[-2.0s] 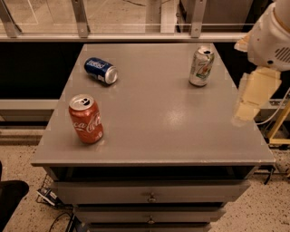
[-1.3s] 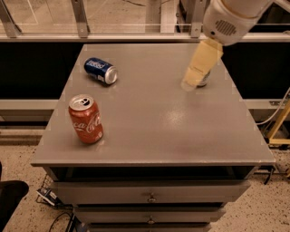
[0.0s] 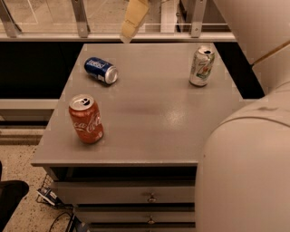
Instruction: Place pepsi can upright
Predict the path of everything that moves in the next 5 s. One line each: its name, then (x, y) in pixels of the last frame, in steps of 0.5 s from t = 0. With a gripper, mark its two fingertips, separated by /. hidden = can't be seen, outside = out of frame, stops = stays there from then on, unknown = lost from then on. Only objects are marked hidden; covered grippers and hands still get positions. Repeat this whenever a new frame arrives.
robot gripper: (125, 40)/(139, 4) (106, 50)/(122, 17) (95, 56)/(112, 24) (87, 62)/(106, 30) (82, 67)/(100, 35) (78, 70)/(95, 40) (77, 71)/(95, 43) (78, 73)/(98, 46) (80, 76)/(102, 51) (85, 80)/(107, 56) (94, 82)/(112, 62)

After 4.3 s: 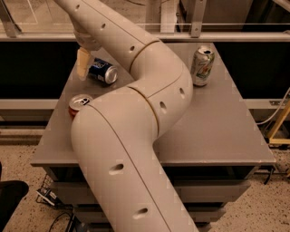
blue pepsi can: (101, 71) (101, 71) (100, 70) (100, 69) (100, 68) (104, 66) (115, 58) (122, 48) (126, 43) (127, 44) (124, 53)
robot gripper: (82, 79)/(105, 54) (91, 81)/(110, 60) (94, 81)/(112, 62) (94, 80)/(110, 62) (95, 79)/(109, 61) (98, 76)/(113, 58) (106, 67)/(123, 52) (113, 56)/(126, 44) (116, 50)/(127, 38) (115, 51)/(127, 39) (113, 58)/(124, 47)

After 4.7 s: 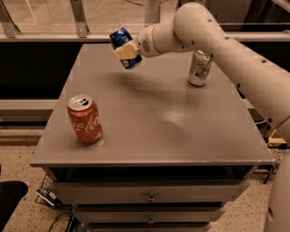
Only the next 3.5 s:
blue pepsi can: (126, 48) (123, 55) (121, 58) (119, 62) (119, 69) (118, 71) stops
robot gripper: (114, 54)/(126, 43) (112, 60)/(123, 49) (109, 63)/(121, 52) (108, 66)/(119, 55) (107, 73)/(120, 62) (107, 78)/(120, 65) stops

